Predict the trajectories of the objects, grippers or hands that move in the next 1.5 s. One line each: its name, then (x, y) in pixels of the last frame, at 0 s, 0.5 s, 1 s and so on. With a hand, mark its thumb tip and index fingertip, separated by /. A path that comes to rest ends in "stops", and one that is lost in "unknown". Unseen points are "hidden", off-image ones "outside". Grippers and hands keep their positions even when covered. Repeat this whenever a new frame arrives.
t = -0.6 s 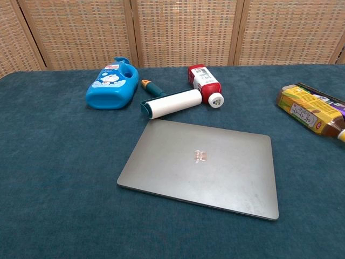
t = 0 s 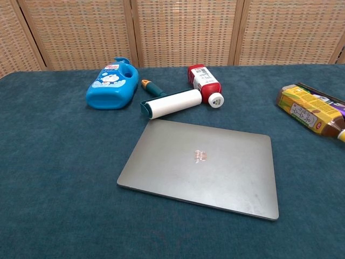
robot hand: outside (71, 136)/(106, 107) (155, 149)/(185, 143) (180, 161)/(205, 158)

